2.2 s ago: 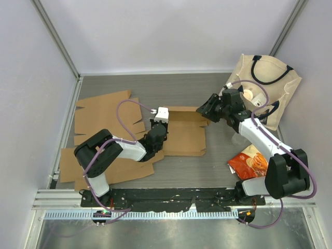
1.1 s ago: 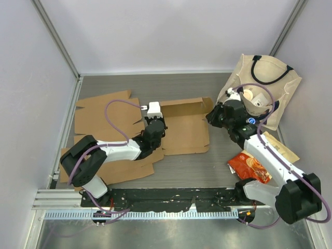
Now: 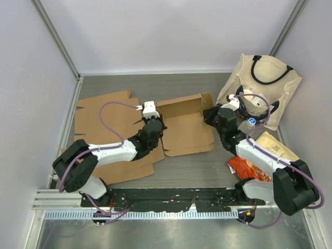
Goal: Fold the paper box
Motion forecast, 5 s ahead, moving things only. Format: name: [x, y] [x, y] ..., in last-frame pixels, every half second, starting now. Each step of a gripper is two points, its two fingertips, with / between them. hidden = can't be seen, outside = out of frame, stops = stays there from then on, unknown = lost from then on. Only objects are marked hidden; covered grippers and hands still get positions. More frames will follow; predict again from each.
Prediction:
brown cardboard box: [186, 125] [184, 127] [182, 127] [183, 129] [183, 128] [182, 131] [182, 133] [182, 135] [182, 135] [180, 136] [179, 138]
robot's left gripper: [161, 114]/[161, 114] [159, 115]/[159, 115] [158, 114]/[158, 114] [158, 115]/[158, 115] [158, 115]/[158, 115] [160, 116]/[160, 116] [161, 119]/[161, 119] stops
robot's right gripper: [205, 111]/[205, 111] [207, 117]/[209, 118] [212, 97]/[220, 95] [205, 103]/[212, 100] [207, 104]/[208, 104] [204, 108]/[204, 108] [205, 119]/[205, 119] [205, 115]/[212, 116] [215, 110]/[223, 111] [201, 125]/[207, 123] [200, 126]/[206, 124]

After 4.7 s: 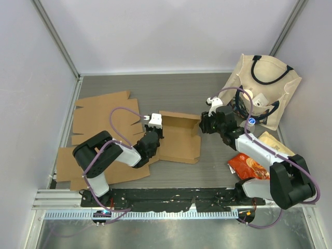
robot's right gripper: [200, 125]/[206, 123] [200, 129]/[206, 127] [197, 129]/[203, 126] [197, 132]/[204, 130] [200, 133]/[208, 132] [212, 120]/[221, 120] [206, 131]/[213, 130] [201, 128]/[209, 127] [198, 123]/[206, 122] [200, 121]/[202, 121] [201, 118]/[201, 119]

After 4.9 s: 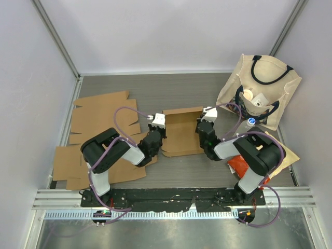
brown cardboard box: [184, 132] [182, 134] [182, 135] [183, 134] [182, 134] [182, 131] [182, 125] [184, 130] [183, 129] [179, 135] [179, 136]
robot's left gripper: [163, 121]/[163, 121] [163, 122]/[163, 122] [162, 122]/[162, 122] [162, 122]/[162, 122] [161, 122]/[161, 122] [154, 123]/[170, 126] [154, 132]/[167, 136] [154, 124]/[164, 126] [160, 114]/[167, 116] [164, 114]/[164, 114] [163, 115]/[164, 115]
robot's right gripper: [201, 119]/[202, 119] [202, 121]/[203, 121] [203, 123]/[215, 124] [201, 142]/[211, 144] [202, 153]/[206, 154] [205, 146]/[206, 146] [206, 143]/[206, 144] [207, 149]/[207, 149] [207, 148]/[207, 148] [204, 138]/[214, 140] [200, 123]/[209, 123]

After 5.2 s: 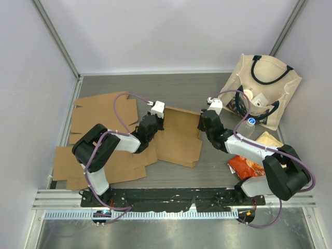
brown cardboard box: [179, 136] [178, 137] [178, 137] [180, 136] [183, 137] [183, 136] [182, 136] [182, 134] [181, 132] [186, 120] [175, 108]
robot's left gripper: [163, 115]/[163, 115] [163, 115]/[163, 115] [148, 115]/[158, 116] [160, 128]/[170, 132] [153, 129]/[167, 132] [155, 129]/[164, 131] [177, 149]/[184, 156] [184, 150]/[191, 161] [186, 154]/[189, 162] [187, 144]/[188, 145] [179, 89]/[180, 89]
robot's right gripper: [200, 120]/[205, 120] [201, 121]/[201, 121] [200, 119]/[201, 119] [202, 116]/[202, 116] [198, 116]/[205, 115] [203, 137]/[214, 139] [206, 158]/[211, 160] [205, 156]/[205, 157] [203, 154]/[203, 154] [203, 131]/[214, 135] [217, 114]/[232, 116]

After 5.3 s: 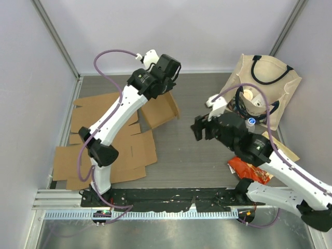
brown cardboard box: [159, 107] [161, 118] [175, 116] [181, 119] [179, 127] stops
robot's left gripper: [168, 86]/[168, 85] [160, 97]/[160, 96] [152, 104]/[164, 90] [146, 98]/[156, 95] [161, 96]/[163, 99] [167, 103]/[167, 103] [164, 106]/[164, 106] stops
robot's right gripper: [192, 126]/[206, 119] [171, 116]/[181, 110] [181, 104]/[181, 104] [201, 102]/[201, 102] [195, 112]/[195, 112] [197, 109]/[201, 107] [224, 129]/[228, 130] [220, 165]/[220, 165] [228, 165]/[228, 165] [232, 164]/[232, 164] [233, 165]/[233, 165]

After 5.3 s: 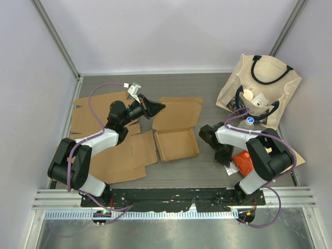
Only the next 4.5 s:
brown cardboard box: [177, 129] [177, 129] [176, 130] [178, 131] [181, 133] [184, 131] [181, 127] [180, 125] [183, 121] [187, 119]
small white packet: [231, 168] [221, 165] [211, 160] [203, 156] [194, 150] [194, 146] [190, 143] [189, 140] [192, 136] [197, 133]
robot's left gripper: [165, 105]/[165, 105] [164, 105]/[165, 106] [164, 106]/[165, 106] [165, 109]/[165, 109] [171, 110]/[171, 110] [175, 107]/[175, 107] [172, 103]/[172, 103] [172, 103]/[172, 103] [166, 99]/[169, 102] [171, 97]/[171, 97]
robot's right gripper: [229, 166]/[229, 166] [201, 149]/[212, 152] [204, 151]/[218, 159] [209, 154]/[212, 157] [201, 144]/[206, 146] [209, 123]/[221, 128] [202, 118]/[212, 120] [203, 119]/[204, 119] [207, 115]/[207, 115] [209, 110]/[209, 110]

